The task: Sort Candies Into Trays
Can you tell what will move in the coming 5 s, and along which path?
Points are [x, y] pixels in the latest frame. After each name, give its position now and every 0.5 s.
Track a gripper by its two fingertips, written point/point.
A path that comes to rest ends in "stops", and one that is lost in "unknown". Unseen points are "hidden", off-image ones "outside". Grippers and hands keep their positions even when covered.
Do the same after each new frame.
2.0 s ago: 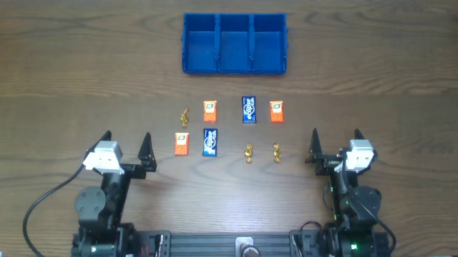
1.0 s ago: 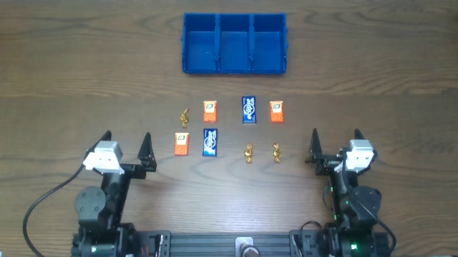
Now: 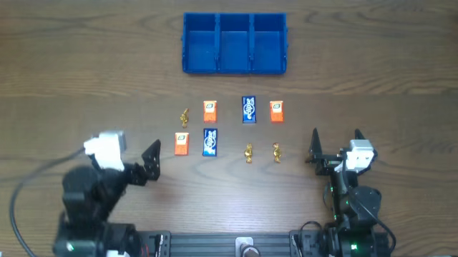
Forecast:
orange Tic Tac box: [182, 143] [182, 143] [182, 143] [182, 143] [182, 143] hidden [202, 36] [203, 55] stops
robot's left gripper: [127, 130]/[163, 138] [168, 125]/[200, 128] [170, 138]/[200, 140] [176, 139]/[197, 140] [182, 139]/[193, 139] [196, 57]/[208, 56] [201, 29]/[212, 29] [194, 30]/[224, 30] [207, 103]/[235, 105] [209, 111]/[232, 112] [215, 111]/[226, 111]

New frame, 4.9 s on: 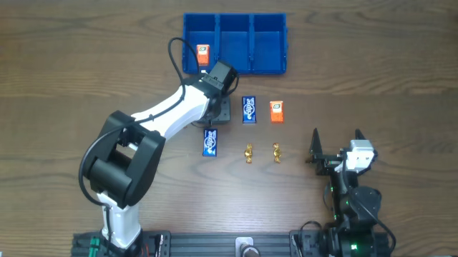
orange Tic Tac box: [276, 111] [276, 111] [276, 111] [276, 111] [276, 111] [280, 113] hidden hidden hidden [202, 56] [202, 56]
robot's left gripper: [216, 111]/[226, 111] [197, 17]/[209, 15] [196, 36]/[217, 35] [255, 48]/[289, 52] [274, 108]/[301, 111] [282, 110]/[293, 110] [247, 35]/[260, 35] [198, 26]/[210, 26] [192, 32]/[220, 33] [97, 32]/[144, 30] [95, 115]/[139, 119]

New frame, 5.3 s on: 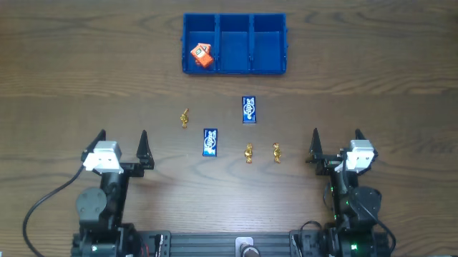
blue Eclipse gum pack: [210, 142] [210, 142] [210, 142] [210, 142] [210, 142] [210, 142] [211, 140] [213, 138] hidden hidden [234, 53]
robot's right gripper: [318, 129]/[356, 130] [318, 129]/[356, 130] [318, 128]/[357, 129] [279, 91]/[314, 88] [194, 126]/[227, 121] [199, 148]/[230, 149] [209, 145]/[219, 145] [212, 86]/[223, 87] [234, 43]/[244, 42] [222, 41]/[249, 40] [238, 72]/[268, 71]

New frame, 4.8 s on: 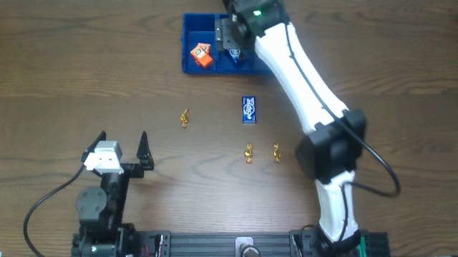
blue Eclipse gum pack: [248, 109] [248, 109] [248, 109] [248, 110] hidden hidden hidden [228, 56] stops
robot's right gripper: [228, 39]/[259, 38] [242, 106]/[269, 105] [239, 114]/[261, 113] [244, 116]/[255, 116] [235, 83]/[247, 82] [227, 41]/[238, 41] [229, 39]/[240, 40] [222, 42]/[250, 41] [172, 102]/[202, 98] [174, 114]/[199, 113] [179, 119]/[196, 118]

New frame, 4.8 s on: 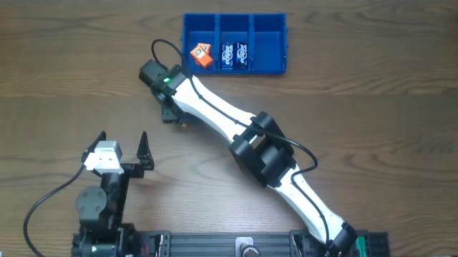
gold-wrapped candy: [185, 118] hidden hidden hidden hidden hidden hidden hidden [266, 43] stops
robot's right gripper: [178, 118]/[197, 118] [184, 120]/[192, 120] [193, 110]/[198, 110] [272, 33]/[277, 34] [270, 41]/[275, 42] [257, 42]/[282, 44] [237, 126]/[266, 125] [236, 154]/[262, 154] [237, 154]/[258, 154] [243, 153]/[256, 154] [250, 153]/[255, 153]

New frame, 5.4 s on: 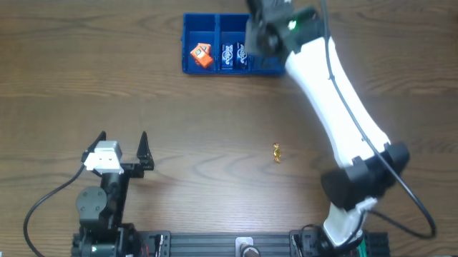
gold-wrapped candy: [276, 153] [276, 153] [276, 153] hidden hidden hidden hidden hidden hidden hidden [271, 47]
robot's right gripper: [262, 36]/[268, 36] [268, 38]/[274, 39] [271, 45]/[291, 46] [272, 146]/[291, 147] [267, 152]/[286, 153] [274, 153]/[286, 154] [278, 151]/[283, 152] [273, 32]/[279, 32] [262, 35]/[281, 36] [292, 26]/[334, 31] [324, 117]/[362, 126]

